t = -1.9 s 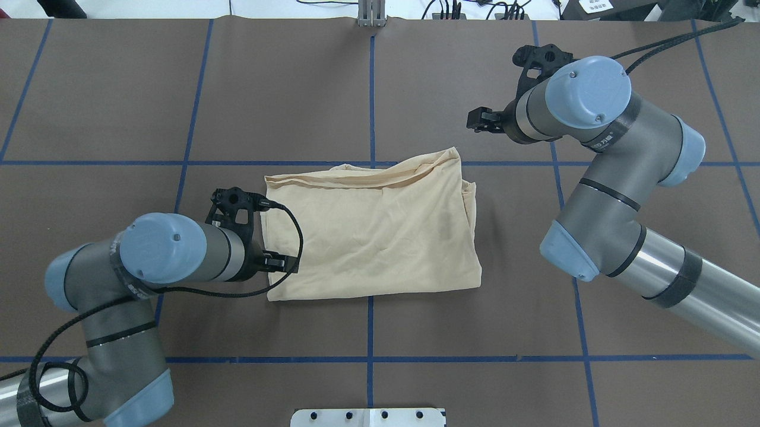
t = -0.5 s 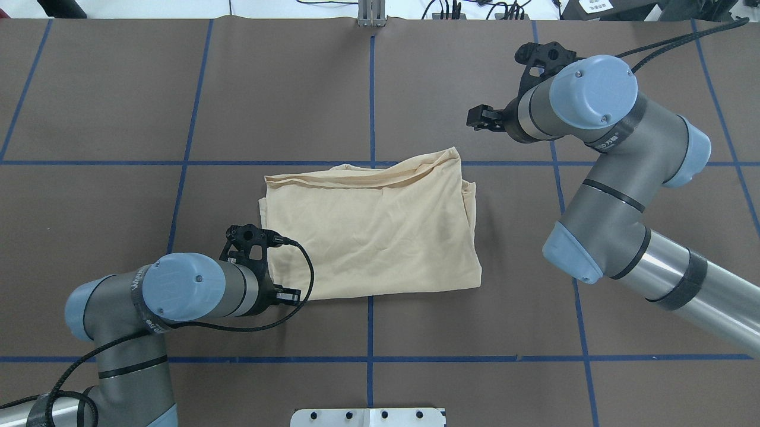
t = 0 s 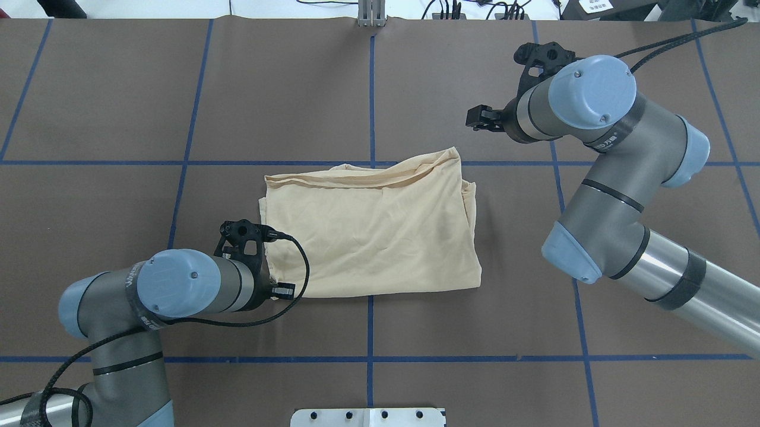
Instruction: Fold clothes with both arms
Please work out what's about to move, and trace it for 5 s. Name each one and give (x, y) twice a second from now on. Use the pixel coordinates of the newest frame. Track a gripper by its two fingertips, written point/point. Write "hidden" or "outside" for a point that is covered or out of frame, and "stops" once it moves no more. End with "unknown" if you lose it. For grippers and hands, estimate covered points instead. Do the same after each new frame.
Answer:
cream shirt: (373, 230) (352, 221) (316, 190) (305, 174) stops
robot's left gripper: (278, 288)/(279, 288) (240, 227)/(240, 228) (237, 114)/(238, 114) (263, 74)/(264, 74) (227, 63)/(260, 80) (197, 71)/(234, 92) (179, 71)/(214, 94) stops
robot's right gripper: (476, 126)/(521, 135) (475, 127)/(520, 135) (472, 128)/(517, 136) (471, 128)/(516, 136) (451, 130)/(495, 142) (388, 156)/(430, 176) (329, 182)/(366, 204) (316, 207)/(348, 227) (315, 221)/(346, 240) (318, 228)/(347, 246) (325, 235)/(334, 241)

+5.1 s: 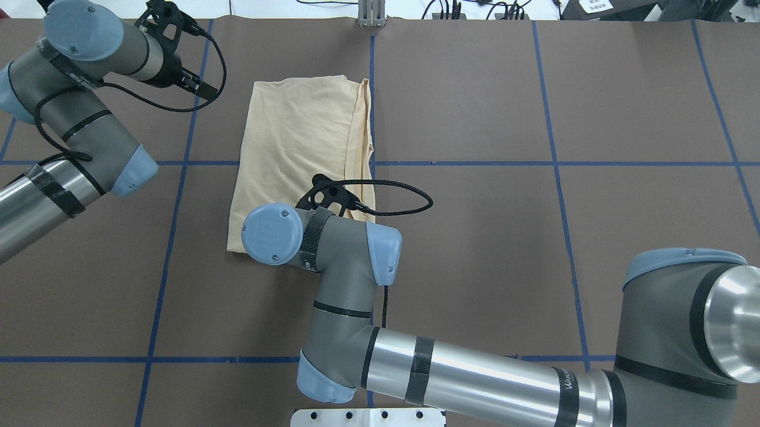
cream shirt: (305, 171) (312, 169) (335, 182) (355, 213) (361, 228) stops
robot's left gripper: (177, 71)/(213, 94) (177, 71)/(213, 94) (178, 71)/(214, 93) (177, 73)/(214, 94) (178, 73)/(215, 94) (187, 85)/(225, 102) (220, 170)/(260, 178) (271, 267)/(310, 266) (295, 310)/(322, 308) (303, 326)/(328, 324) (317, 326)/(318, 326)
robot's right gripper: (327, 236)/(333, 240) (335, 231)/(336, 231) (386, 238)/(387, 239) (408, 265)/(410, 265) (401, 284)/(403, 284) (398, 261)/(424, 272) (418, 246)/(468, 259) (434, 249)/(484, 261) stops

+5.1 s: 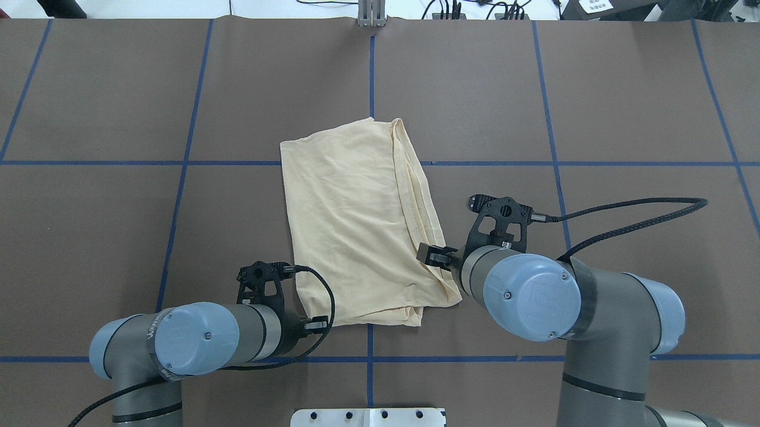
robot's left gripper: (316, 325)/(317, 325) (314, 323)/(315, 323) (314, 323)/(315, 323) (314, 322)/(315, 321) (313, 320)/(315, 320) (312, 316)/(314, 316) (312, 316)/(313, 316) (312, 316)/(314, 316) (311, 319)/(313, 319) (304, 317)/(306, 318) (307, 247)/(308, 247)
robot's right gripper: (432, 253)/(481, 265) (421, 277)/(464, 295) (412, 291)/(443, 308) (403, 291)/(432, 308) (399, 290)/(428, 308) (393, 293)/(421, 311) (397, 297)/(417, 310) (405, 306)/(406, 306) (413, 305)/(414, 306) (423, 313)/(424, 314) (414, 244)/(416, 245)

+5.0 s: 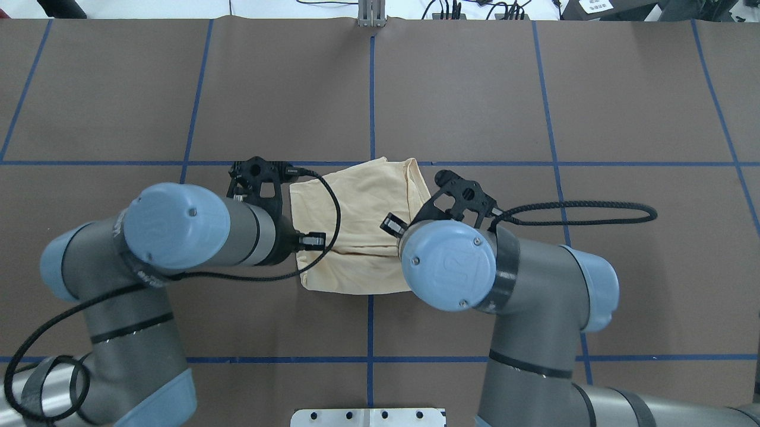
cream shirt: (369, 230) (368, 217) (366, 204) stops
robot's left gripper: (306, 245)/(308, 245) (286, 178)/(288, 178) (280, 166)/(282, 166) (286, 164)/(288, 165) (259, 145)/(292, 156) (245, 137)/(285, 153) (243, 137)/(284, 153) (242, 136)/(283, 152) (237, 136)/(279, 152) (183, 116)/(228, 139) (46, 66)/(92, 100)
robot's right gripper: (414, 242)/(415, 243) (400, 171)/(401, 172) (387, 138)/(388, 139) (386, 133)/(387, 134) (367, 121)/(395, 136) (353, 164)/(392, 181) (368, 168)/(406, 182) (389, 134)/(427, 144) (385, 99)/(425, 110) (473, 81)/(519, 87) (685, 100)/(735, 92)

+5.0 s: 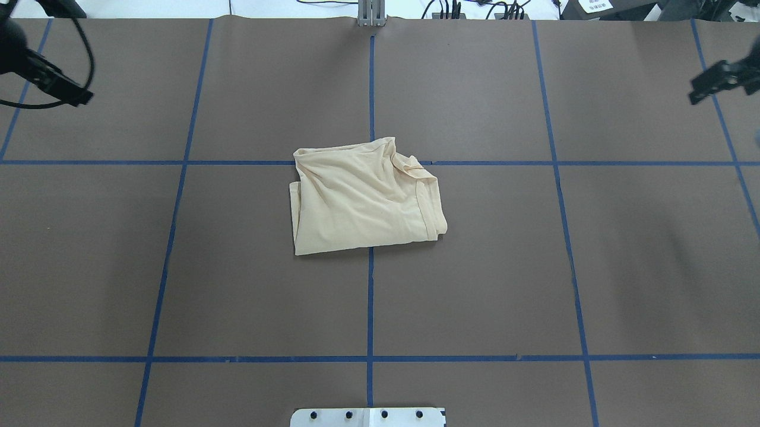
robot's left gripper: (42, 65)/(88, 99) outside outside outside outside outside stops
robot's right gripper: (689, 101)/(740, 93) outside outside outside outside outside outside outside stops

